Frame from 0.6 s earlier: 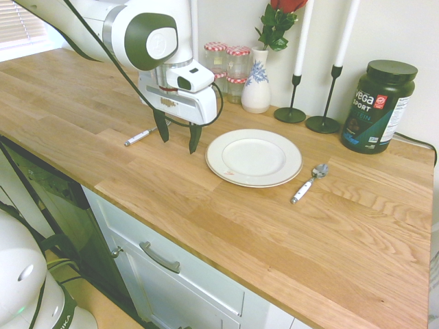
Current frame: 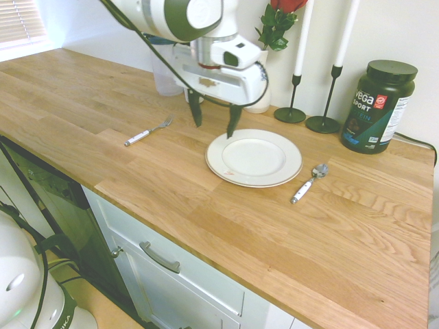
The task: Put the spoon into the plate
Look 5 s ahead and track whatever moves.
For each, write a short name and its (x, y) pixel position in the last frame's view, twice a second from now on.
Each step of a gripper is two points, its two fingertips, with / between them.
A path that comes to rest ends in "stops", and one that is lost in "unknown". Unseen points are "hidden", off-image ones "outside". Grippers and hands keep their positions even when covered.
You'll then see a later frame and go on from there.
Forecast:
white-handled spoon: (310, 183) (310, 183) (310, 183) (310, 183) (310, 183) (310, 183) (311, 183) (309, 171) (287, 132) (259, 143) (254, 153)
gripper: (233, 135)/(205, 124) (301, 158)/(267, 147) (332, 190)/(297, 174) (331, 201)/(298, 183) (326, 199)/(294, 183) (316, 197)/(296, 186) (310, 195)/(301, 190) (309, 187)/(308, 186) (283, 138)/(282, 138) (255, 152)/(253, 151) (249, 159)/(247, 159)

